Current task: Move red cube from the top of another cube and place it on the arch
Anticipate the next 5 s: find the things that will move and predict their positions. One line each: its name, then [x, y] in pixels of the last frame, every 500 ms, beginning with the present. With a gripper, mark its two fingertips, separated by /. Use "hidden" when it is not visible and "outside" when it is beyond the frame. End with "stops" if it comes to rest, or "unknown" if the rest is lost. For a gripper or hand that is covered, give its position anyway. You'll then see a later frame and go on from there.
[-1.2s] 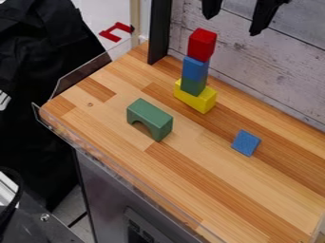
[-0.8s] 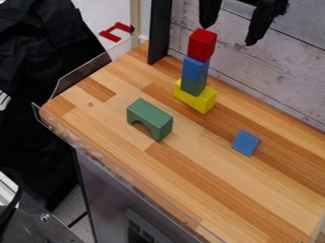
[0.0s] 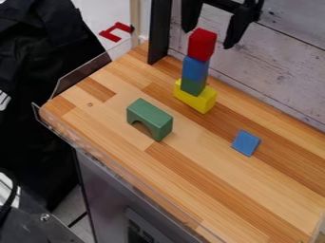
red cube: [202, 45] [202, 45] [202, 45] [202, 45] [199, 45] [193, 8] [177, 32] [162, 54] [154, 72] [155, 85] [156, 98]
black gripper: [186, 32]/[226, 48] [178, 33]/[216, 46] [180, 39]/[211, 49] [181, 45]/[207, 53] [180, 47]/[205, 54] [173, 8]/[200, 11] [154, 28]/[177, 39] [139, 53]/[164, 63] [131, 73]/[156, 82] [133, 87]/[157, 96] [135, 99]/[158, 108]

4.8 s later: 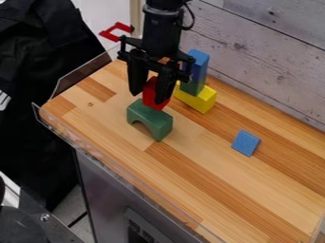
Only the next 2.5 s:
red cube: [156, 93] [154, 98] [151, 100] [151, 102] stops
black gripper: [135, 95]/[158, 103] [133, 99]/[156, 108] [130, 101]/[153, 110] [129, 93]/[157, 103] [129, 78]/[164, 89] [128, 66]/[170, 77]

